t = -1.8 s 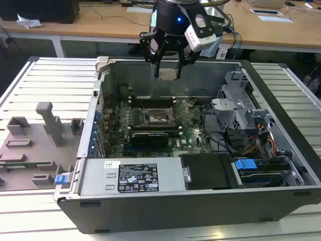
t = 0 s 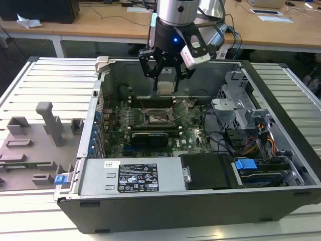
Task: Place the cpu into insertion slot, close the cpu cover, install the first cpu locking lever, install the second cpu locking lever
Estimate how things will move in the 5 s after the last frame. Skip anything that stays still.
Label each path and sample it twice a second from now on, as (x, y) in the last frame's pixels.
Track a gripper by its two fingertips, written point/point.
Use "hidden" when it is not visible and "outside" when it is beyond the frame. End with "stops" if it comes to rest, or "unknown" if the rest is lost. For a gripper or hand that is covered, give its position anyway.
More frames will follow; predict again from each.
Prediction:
silver square CPU chip: (166, 87) (165, 90) (165, 93) (164, 96) (164, 98) (163, 100) stops
gripper: (174, 90)/(157, 90) (173, 92)/(157, 92) (173, 95)/(156, 94) (172, 98)/(156, 97) (172, 100)/(156, 100) (171, 103)/(155, 102) (170, 104)/(155, 104) stops

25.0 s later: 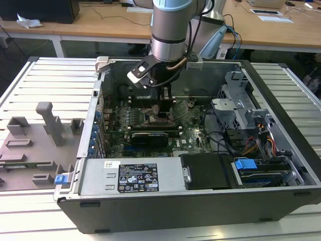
gripper: (162, 117)/(161, 107) (160, 119)/(159, 108) (160, 120)/(159, 110) (160, 121)/(159, 111) stops

